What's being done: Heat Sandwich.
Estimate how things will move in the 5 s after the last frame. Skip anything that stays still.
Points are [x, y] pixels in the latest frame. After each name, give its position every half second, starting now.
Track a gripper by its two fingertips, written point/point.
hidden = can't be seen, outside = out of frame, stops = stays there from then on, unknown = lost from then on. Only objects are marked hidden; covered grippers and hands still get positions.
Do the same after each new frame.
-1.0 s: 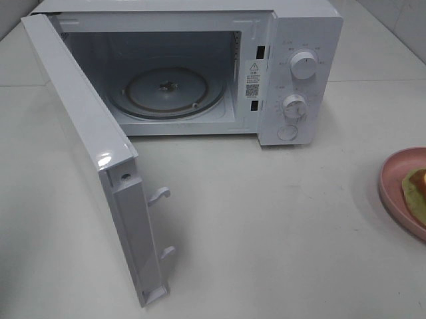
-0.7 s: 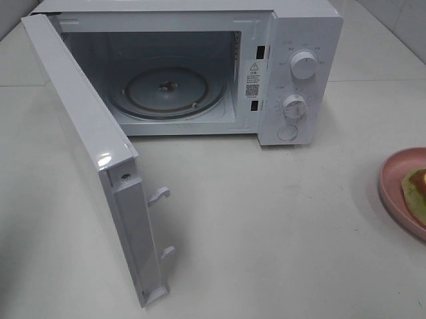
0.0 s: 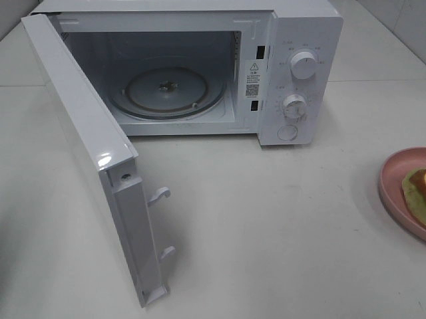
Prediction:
white microwave door: [95, 148] [95, 148] [95, 148] [95, 148] [130, 115] [158, 88] [158, 86] stops
black robot gripper: outside outside outside [55, 150]/[51, 113] [123, 133]/[115, 96] [184, 117]/[173, 80] [218, 107]/[206, 70] [251, 96]/[238, 60] [265, 90]/[250, 55] [267, 91]/[252, 56] [244, 98]/[229, 65]

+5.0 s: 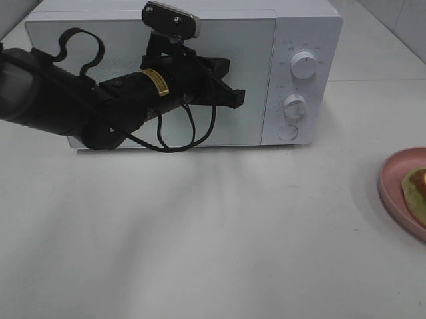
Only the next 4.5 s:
black robot gripper: [244, 98]/[229, 65] [226, 127]/[216, 99] [195, 152]/[187, 132] [131, 161]/[122, 137] [45, 163]/[36, 130] outside outside outside outside outside

